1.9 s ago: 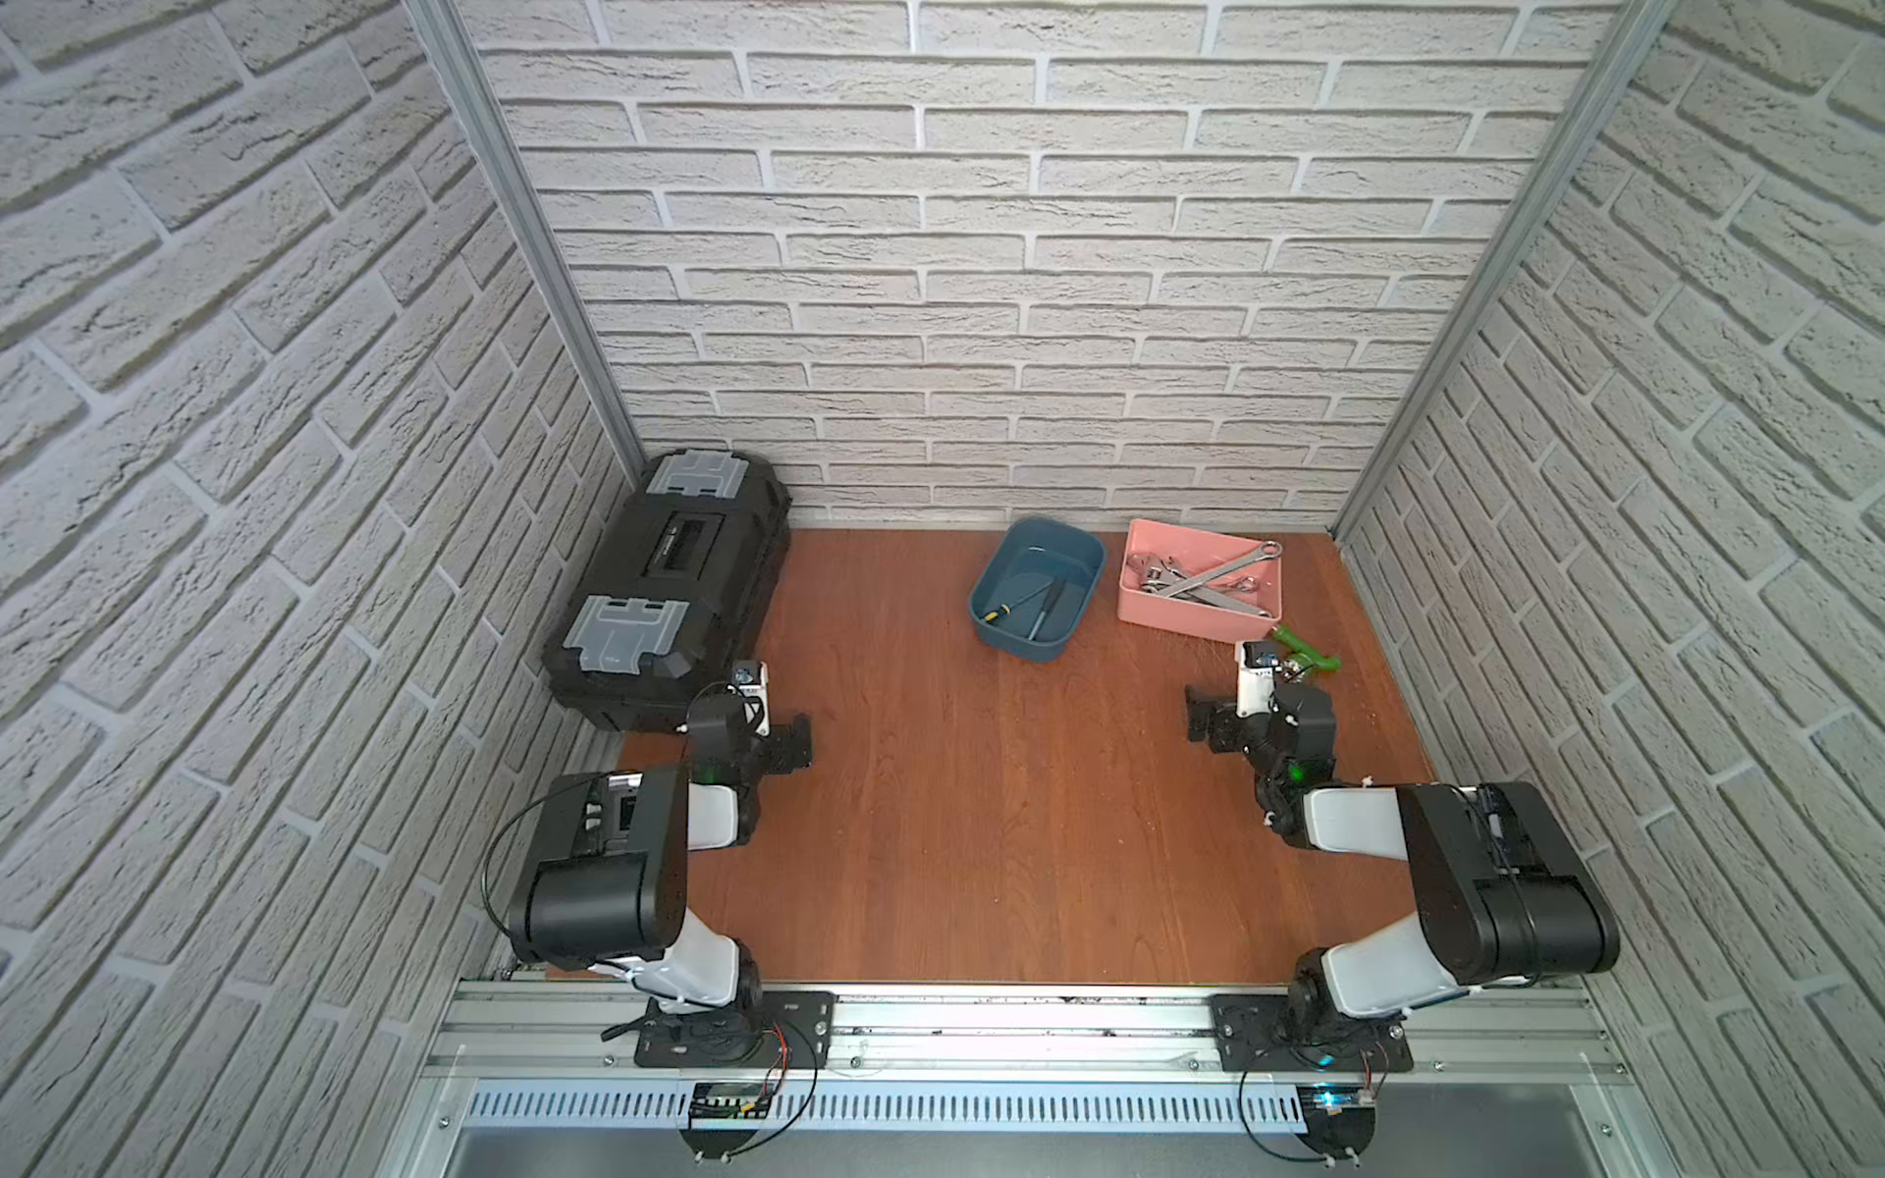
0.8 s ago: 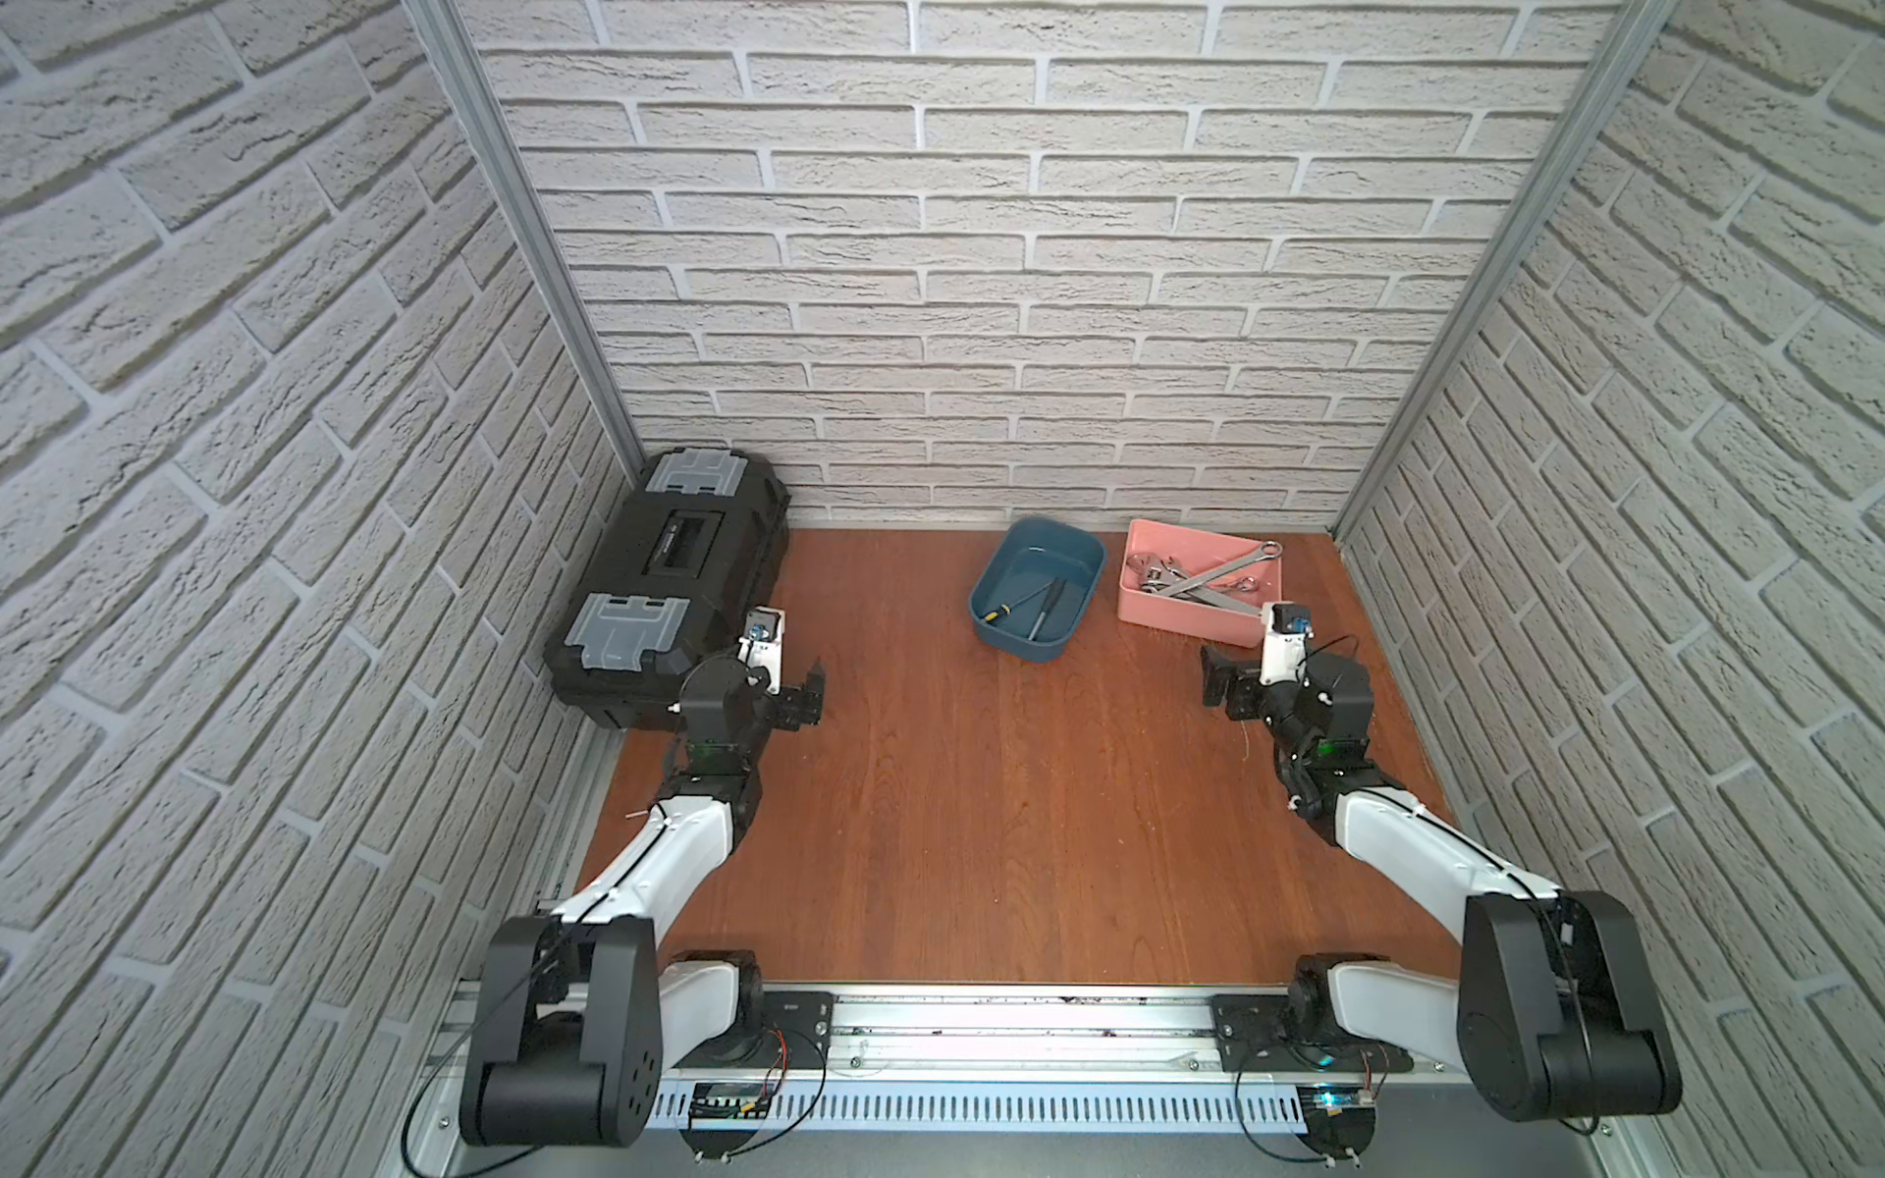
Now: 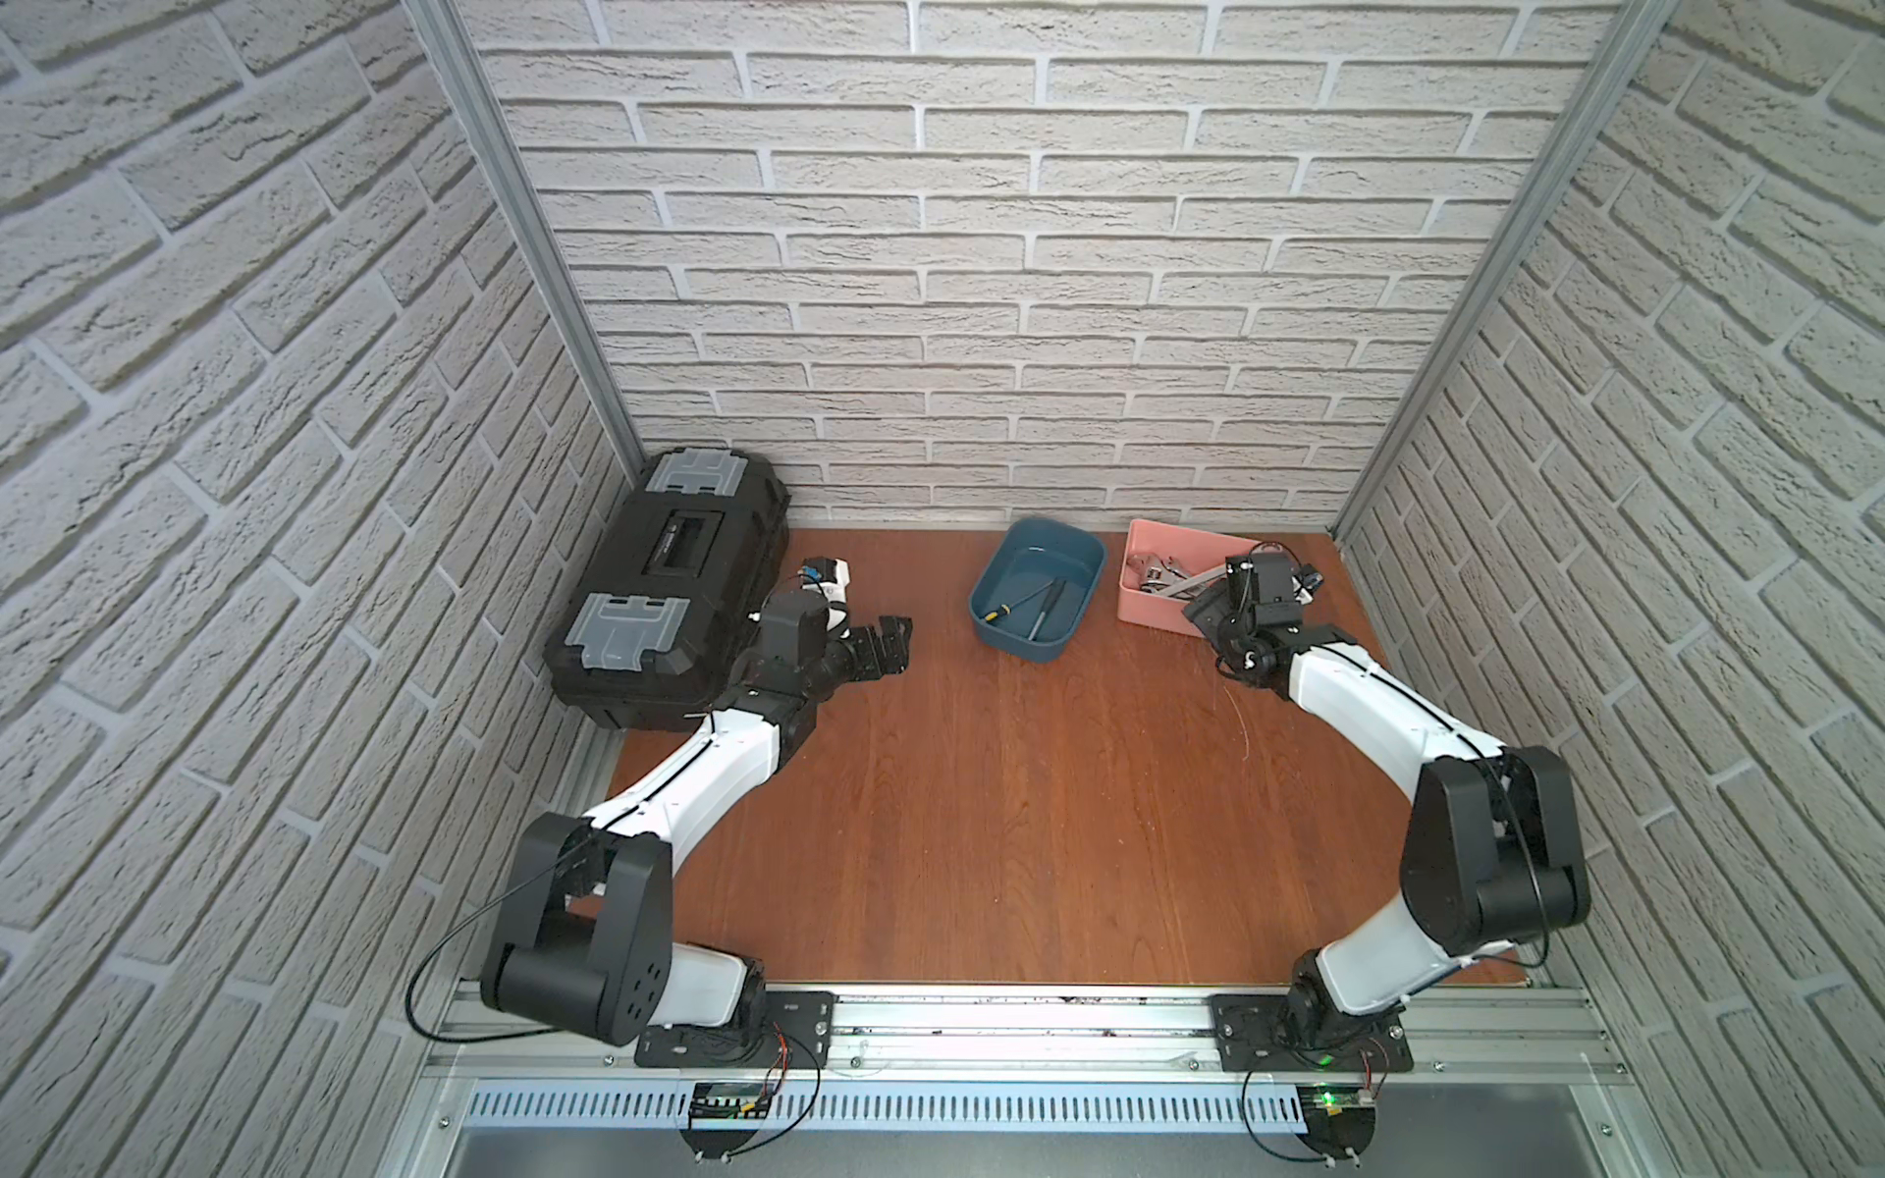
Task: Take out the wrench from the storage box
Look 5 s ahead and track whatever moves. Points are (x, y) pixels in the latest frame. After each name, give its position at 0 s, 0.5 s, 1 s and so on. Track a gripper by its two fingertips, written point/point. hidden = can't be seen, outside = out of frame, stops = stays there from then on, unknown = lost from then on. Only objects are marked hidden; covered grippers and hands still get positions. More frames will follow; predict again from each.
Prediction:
pink storage box: (1202, 580) (1200, 582) (1192, 585) (1167, 604) (1159, 662) (1109, 719) (1059, 775) (1043, 786) stops
long combination wrench: (1208, 589) (1206, 591) (1198, 593) (1172, 607) (1161, 665) (1106, 719) (1051, 773) (1034, 783) stops
adjustable wrench: (1214, 574) (1212, 574) (1203, 577) (1174, 598) (1170, 657) (1115, 716) (1060, 775) (1043, 786) stops
medium open-end wrench: (1190, 574) (1188, 576) (1181, 580) (1155, 604) (1146, 663) (1090, 722) (1033, 780) (1014, 792) stops
medium combination wrench: (1196, 586) (1194, 588) (1187, 591) (1163, 613) (1153, 674) (1099, 730) (1045, 787) (1028, 798) stops
robot's left gripper: (847, 630)/(908, 623) (869, 621)/(928, 611) (871, 626)/(930, 617) (874, 626)/(933, 618) (871, 630)/(930, 622) (866, 645)/(926, 638) (855, 672)/(918, 667) (848, 682)/(911, 678) (845, 686)/(909, 682) (860, 696)/(917, 703) (919, 747)/(969, 764)
robot's right gripper: (1200, 602)/(1239, 647) (1194, 595)/(1217, 634) (1198, 604)/(1204, 617) (1205, 621)/(1209, 627) (1221, 691)/(1226, 695) (1179, 754)/(1185, 757) (1107, 780)/(1113, 781) (1086, 779)/(1092, 780) (1079, 766)/(1107, 767) (1029, 765)/(1069, 749) (1002, 775)/(1034, 759)

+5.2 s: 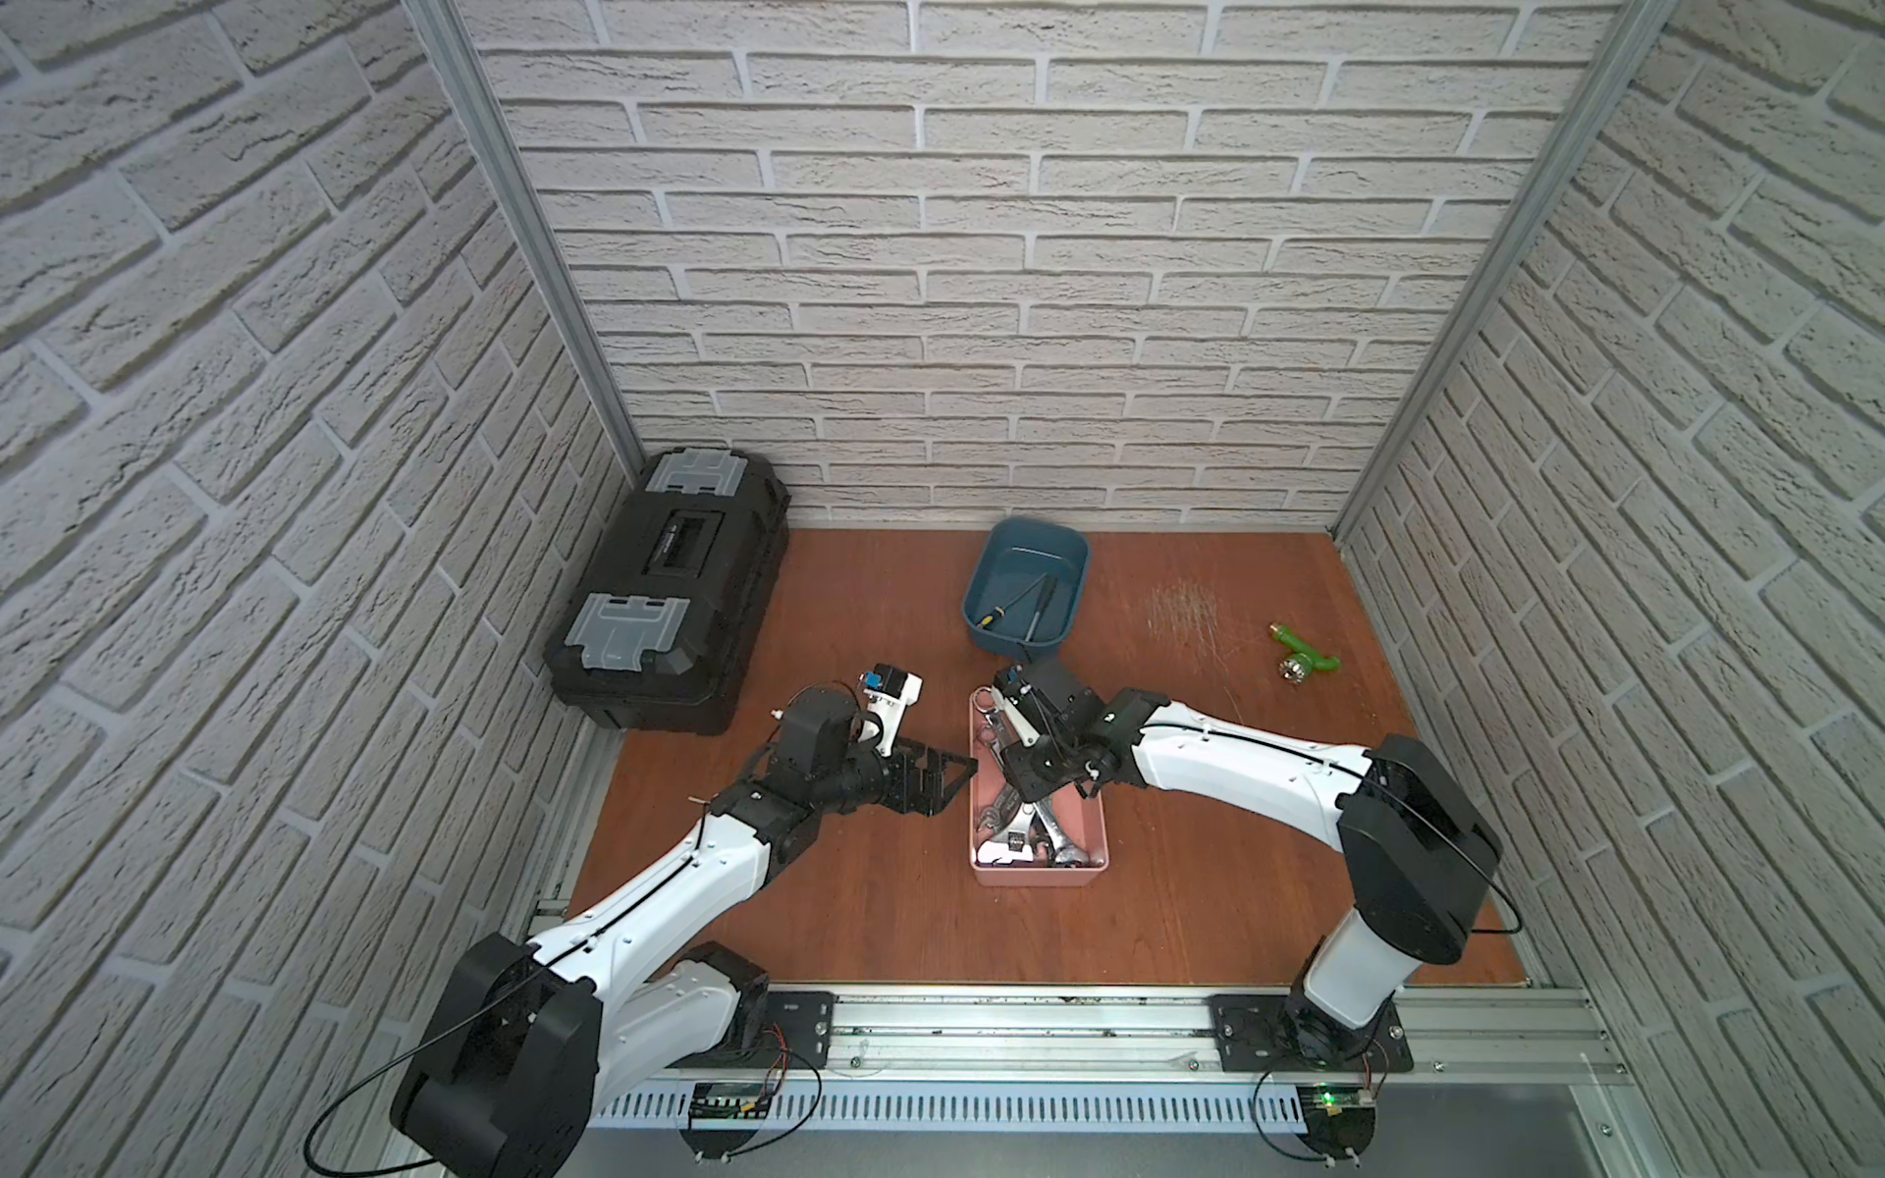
long combination wrench: (1031, 783) (1031, 783) (1034, 777) (1051, 744) (1099, 756) (1152, 789) stops
robot's right gripper: (1005, 778)/(1033, 762) (1009, 770)/(1027, 760) (1013, 767)/(1026, 761) (1020, 732)/(1034, 727) (1112, 705)/(1128, 703) (1132, 767)/(1147, 766) (1125, 767)/(1140, 767) (1128, 763)/(1142, 763) (1129, 761)/(1150, 762) (1112, 716)/(1139, 720) (1027, 771)/(1065, 777)

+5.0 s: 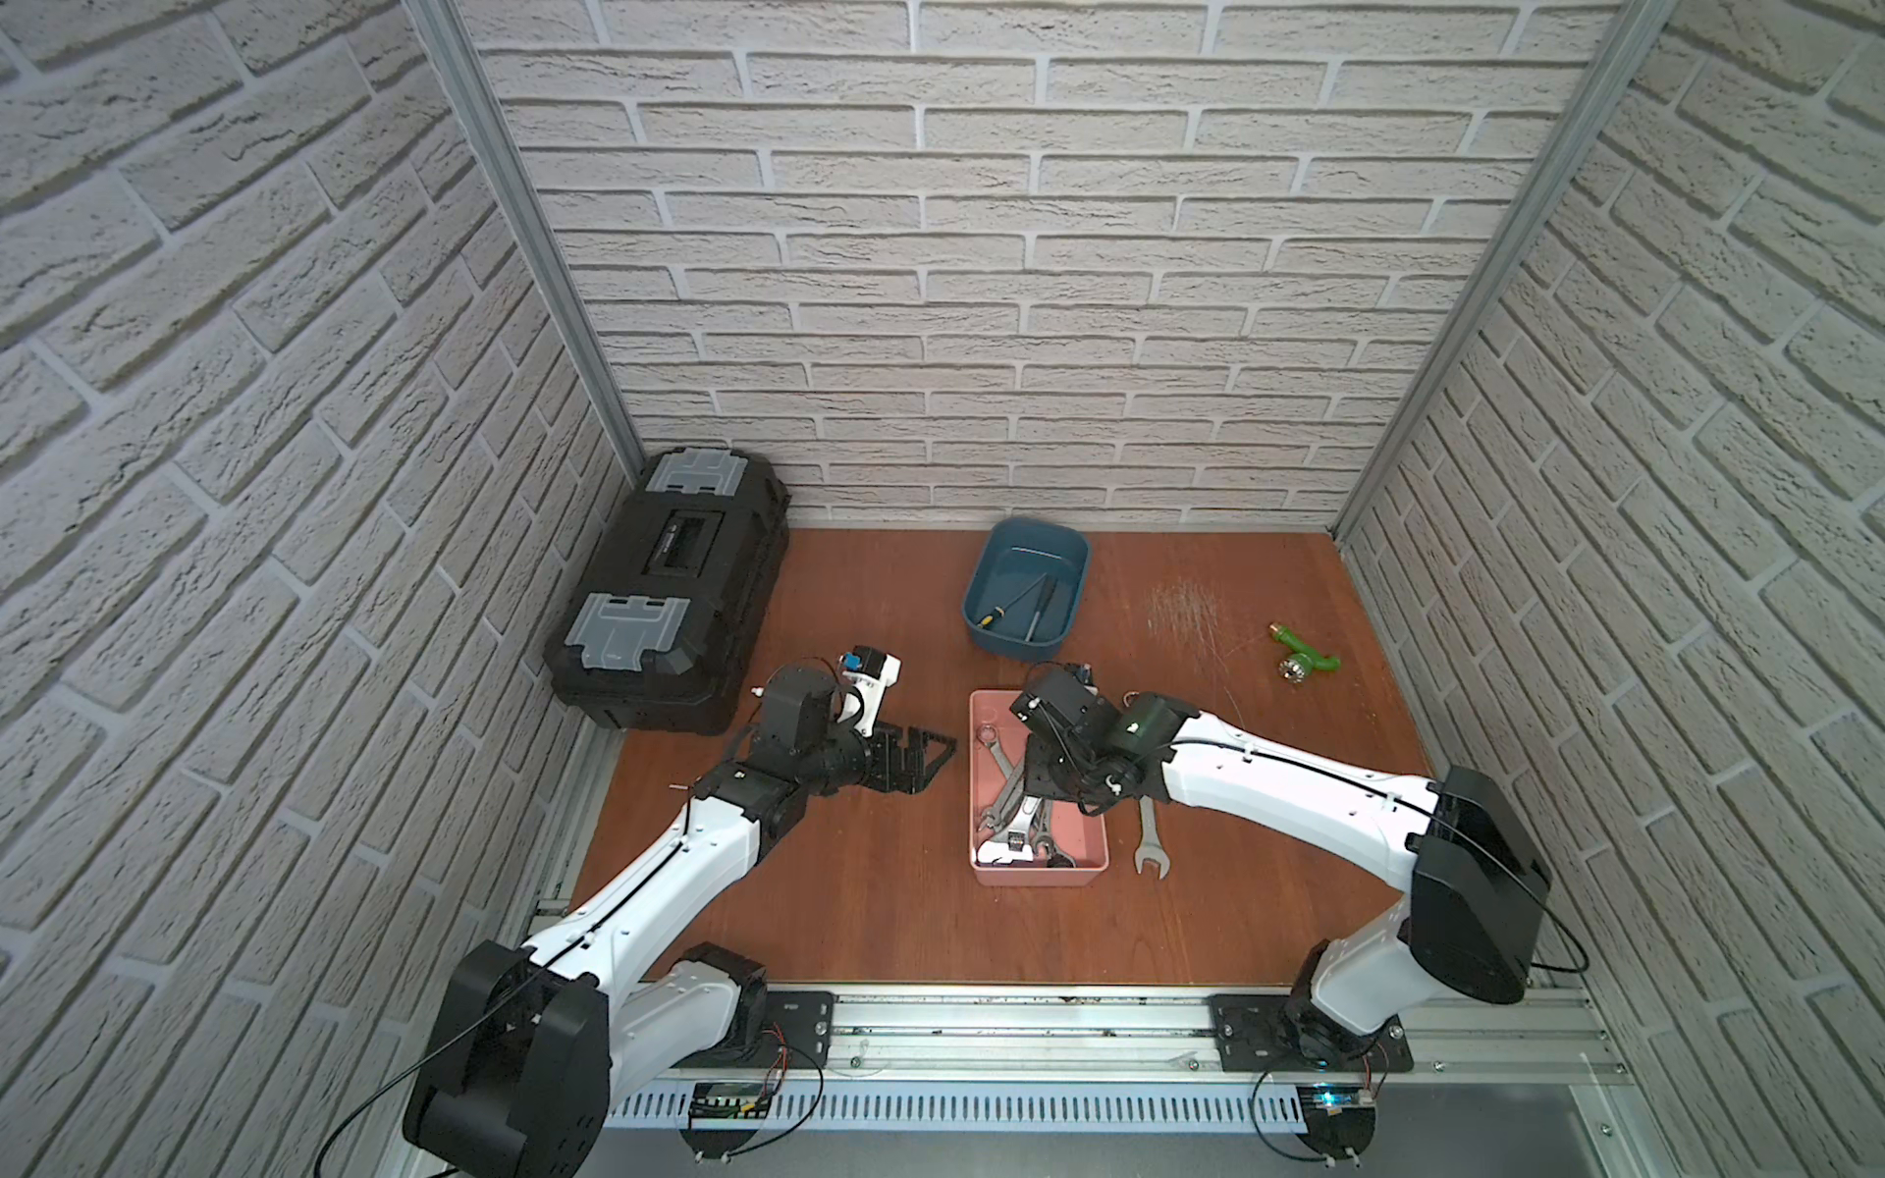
adjustable wrench: (1040, 786) (1040, 787) (1040, 789) (1040, 766) (1062, 746) (1109, 736) (1151, 738) (1171, 757) (1192, 777) stops
robot's right gripper: (1027, 772)/(1065, 777) (1024, 780)/(1055, 788) (1024, 780)/(1044, 787) (1024, 763)/(1045, 769) (1053, 723)/(1074, 729) (1085, 717)/(1106, 722) (1162, 712)/(1183, 718) (1186, 750)/(1206, 754) stops

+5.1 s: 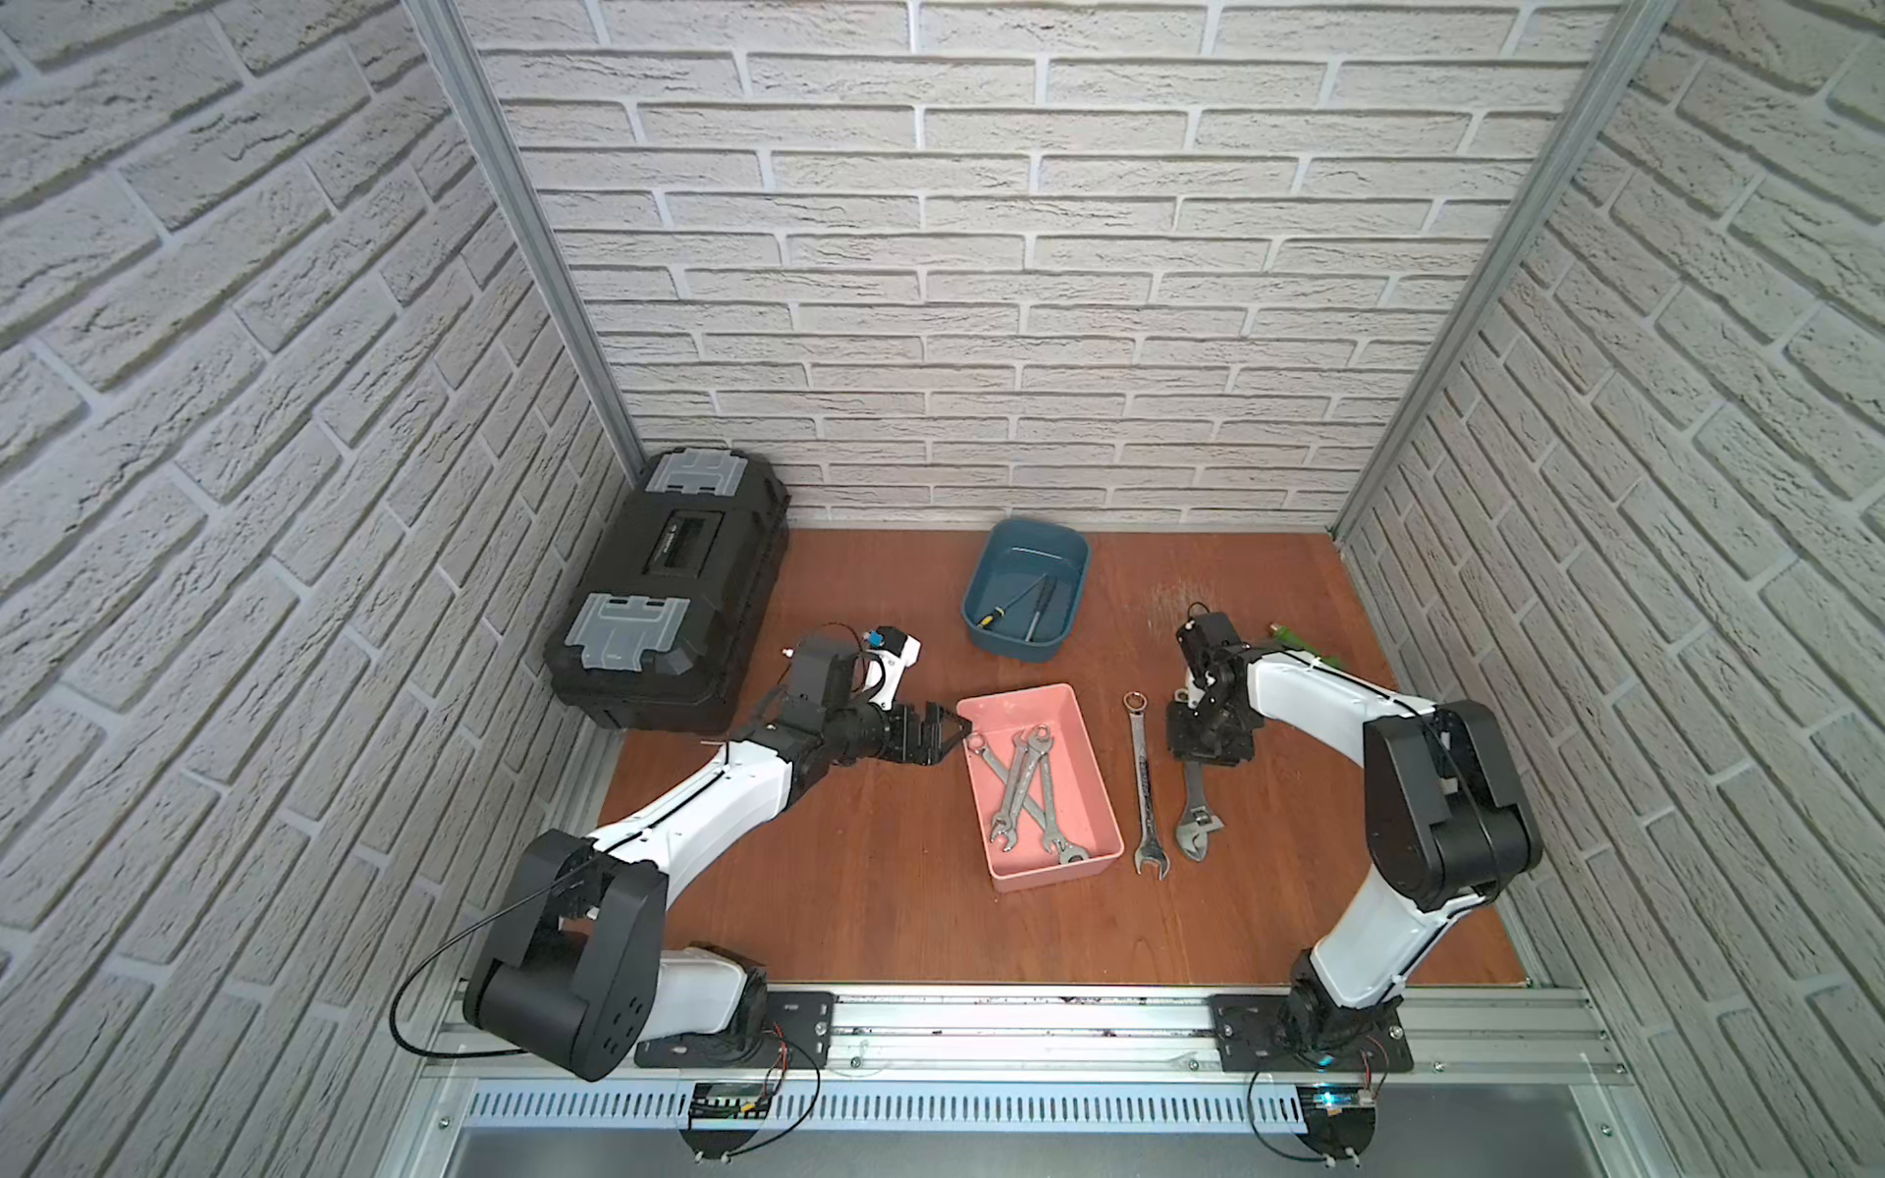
medium open-end wrench: (1019, 789) (1019, 789) (1019, 789) (1019, 789) (1019, 789) (1016, 786) (1016, 786) (1018, 782) (1025, 777) (1062, 759) (1130, 744)
robot's right gripper: (1175, 756)/(1200, 760) (1154, 721)/(1189, 726) (1069, 756)/(1107, 760) (1016, 774)/(1048, 780) (1016, 766)/(1038, 773) (1009, 762)/(1021, 767) (1006, 763)/(1018, 767) (1012, 755)/(1024, 759) (1017, 748)/(1030, 751) (1032, 736)/(1045, 739) (1128, 704)/(1141, 708)

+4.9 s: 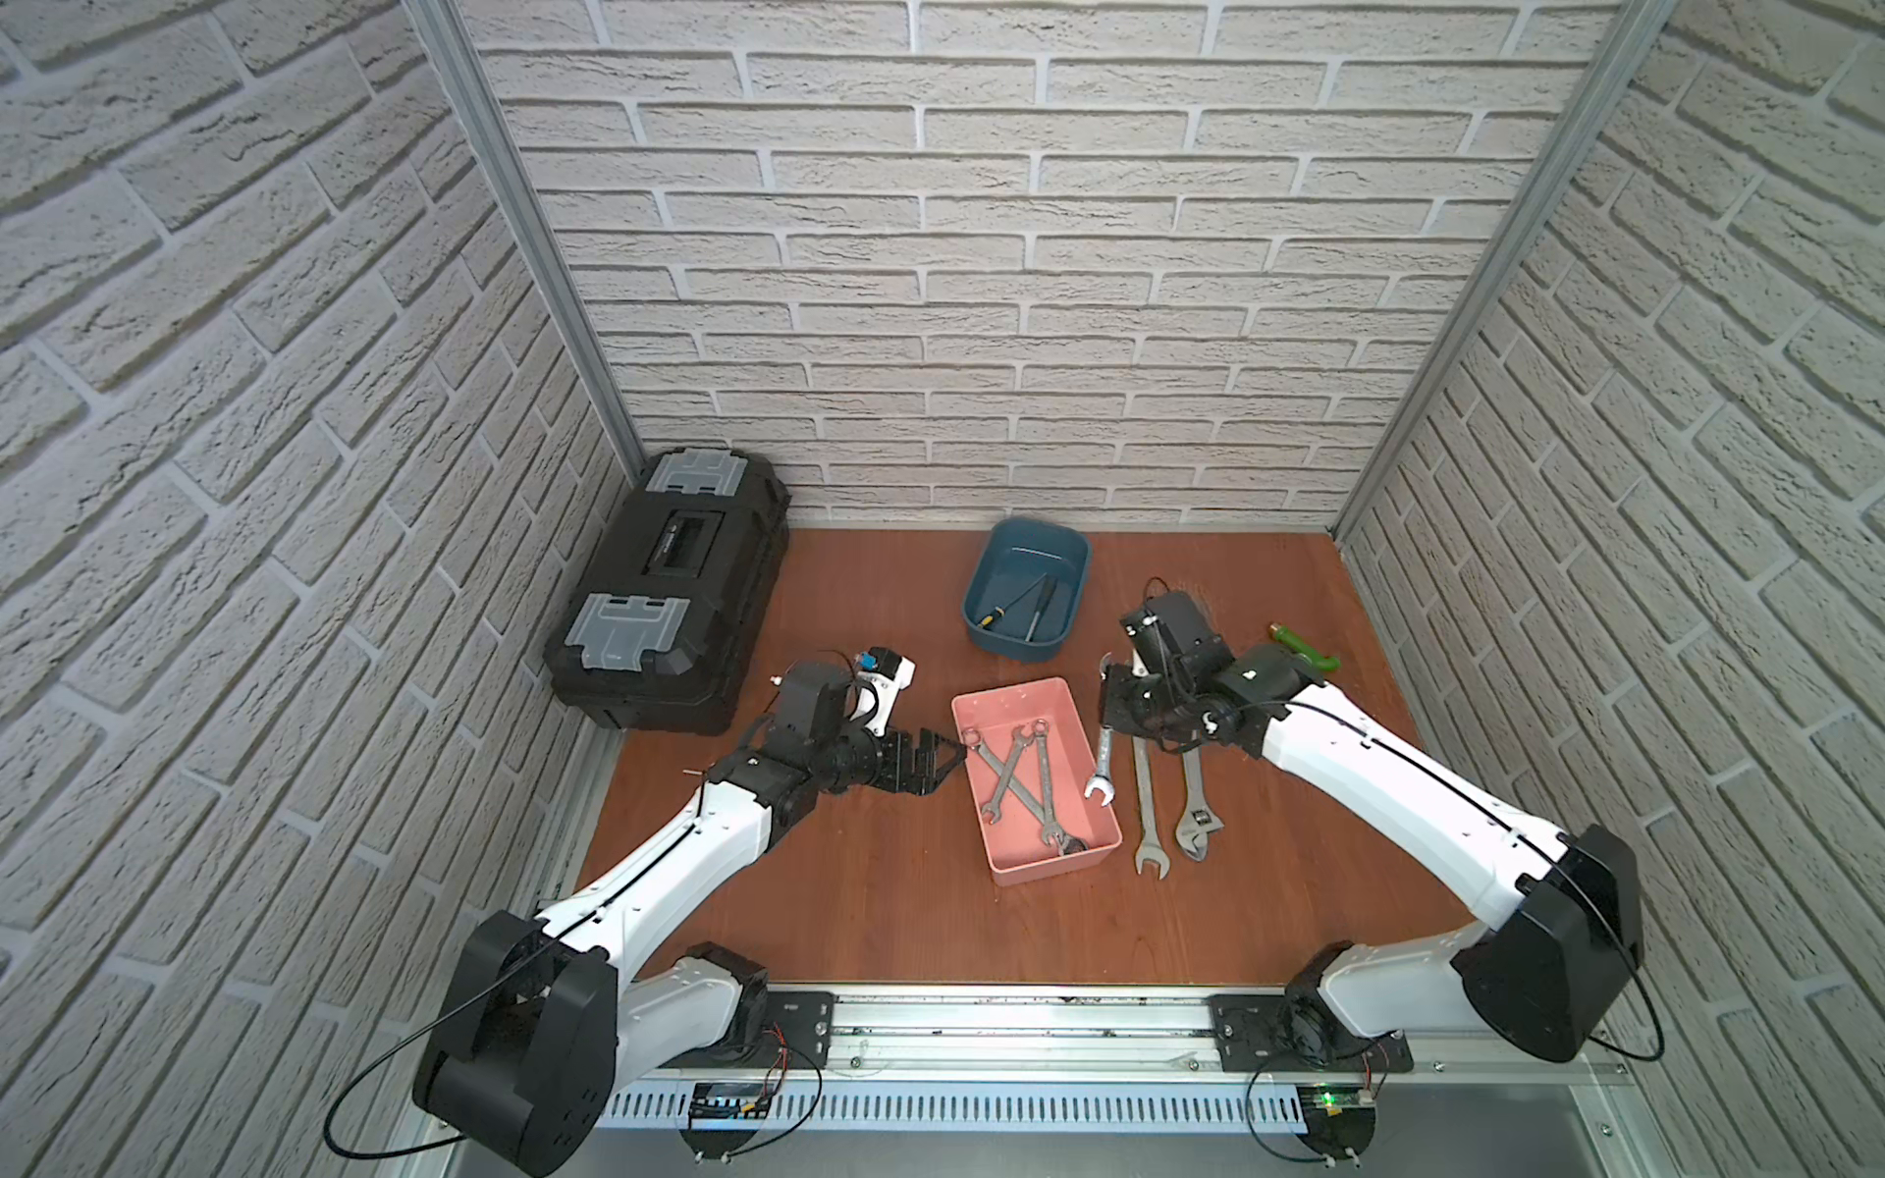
medium open-end wrench: (1107, 739) (1222, 766) (1249, 792) stops
robot's right gripper: (1100, 706)/(1113, 709) (1212, 735)/(1226, 738) (1241, 771)/(1254, 774) (1229, 766)/(1242, 768) (1220, 756)/(1244, 760) (1176, 704)/(1209, 705) (1095, 754)/(1141, 752) (1035, 780)/(1077, 775) (1032, 777)/(1060, 773) (1031, 781)/(1051, 779) (1033, 781)/(1045, 780)

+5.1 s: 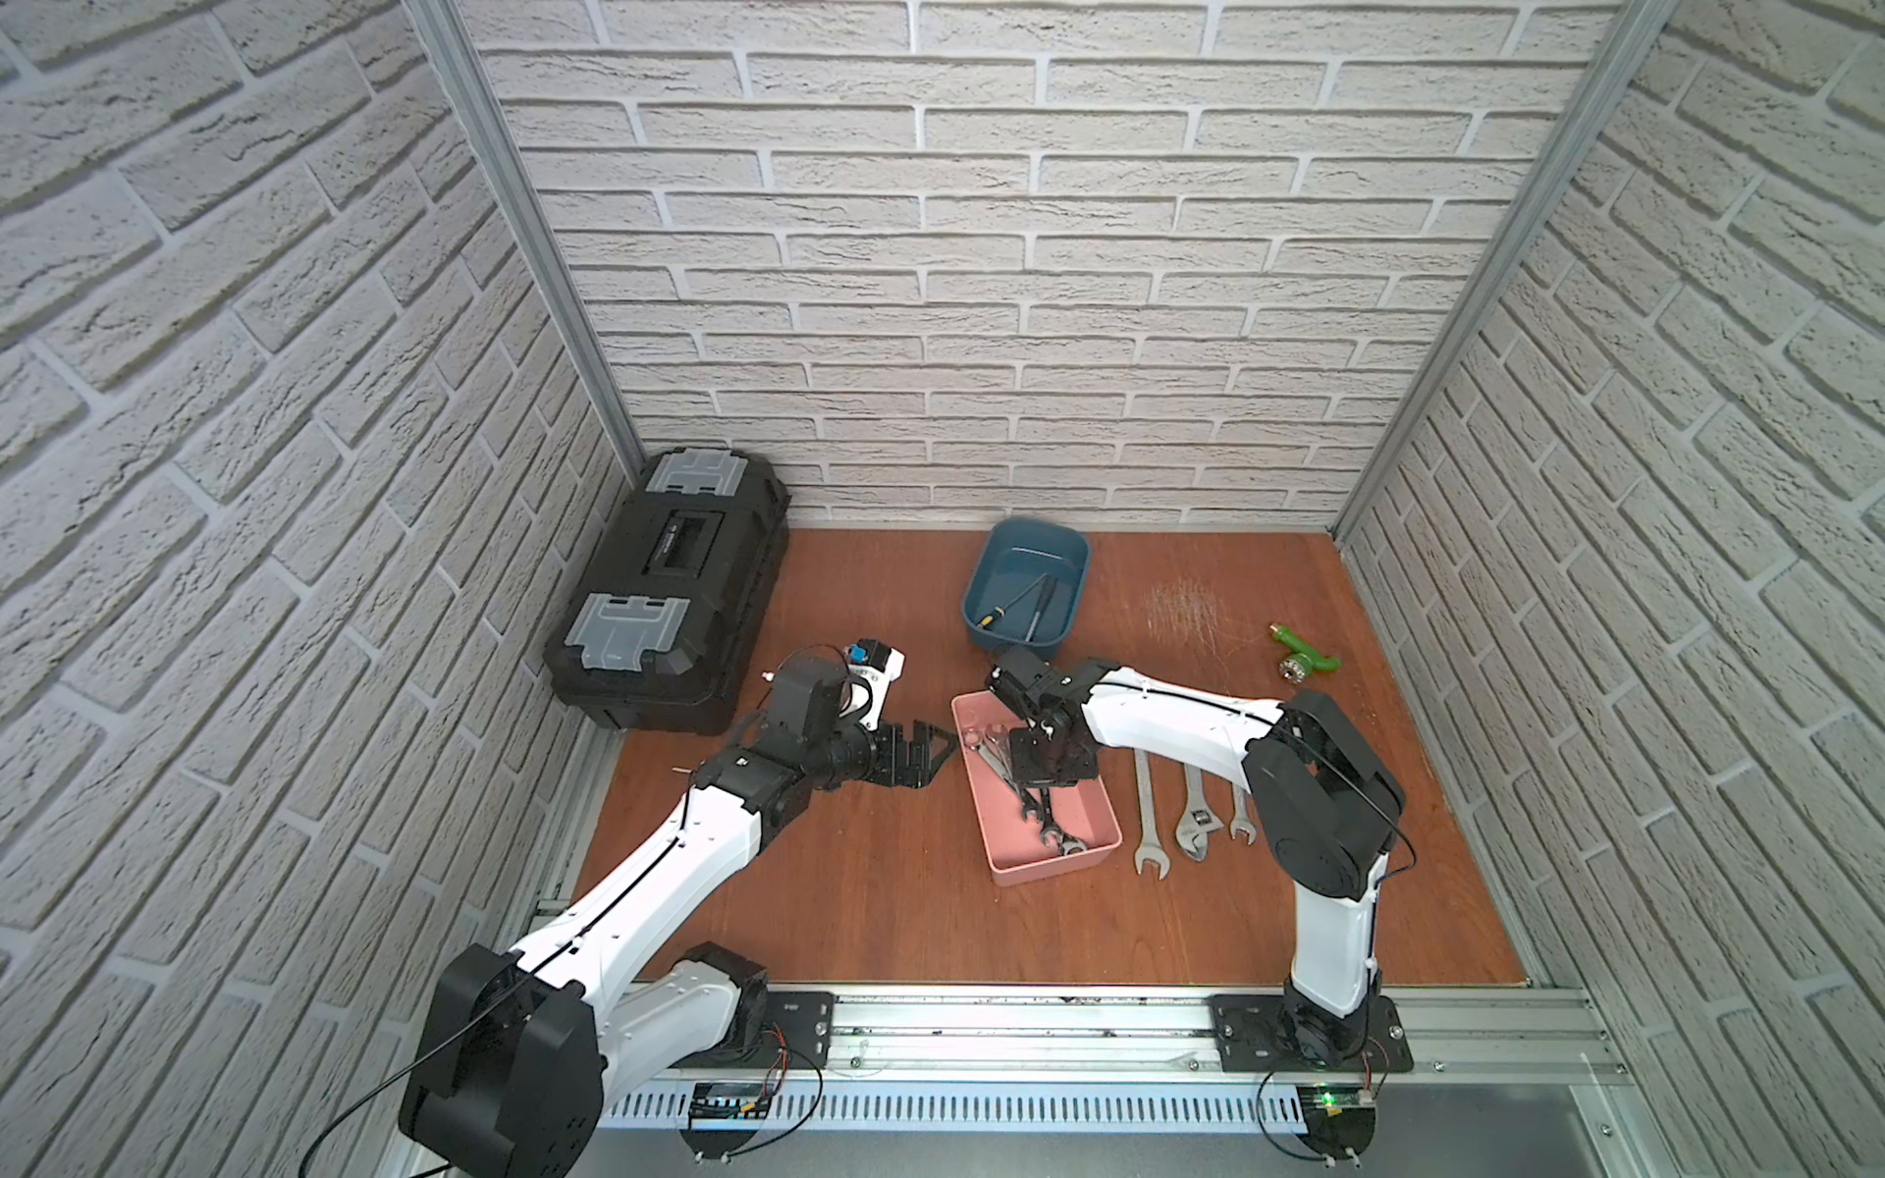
slim open-end wrench: (1046, 780) (1085, 758) (1125, 736) (1237, 775) (1284, 775) (1275, 786) stops
robot's left gripper: (900, 732)/(956, 743) (901, 736)/(957, 746) (902, 737)/(959, 747) (910, 726)/(965, 735) (912, 725)/(967, 734) (913, 726)/(967, 734) (914, 727)/(969, 736) (939, 718)/(999, 731) (949, 729)/(1012, 739) (949, 732)/(1013, 740) (999, 731)/(1062, 741)
robot's right gripper: (1034, 778)/(1046, 778) (1038, 733)/(1050, 733) (1110, 718)/(1123, 718) (1226, 761)/(1239, 760) (1270, 766)/(1282, 766) (1261, 778)/(1273, 778) (1251, 774)/(1277, 775) (1198, 718)/(1234, 719) (1111, 747)/(1165, 746) (1087, 768)/(1156, 770) (1132, 739)/(1206, 743)

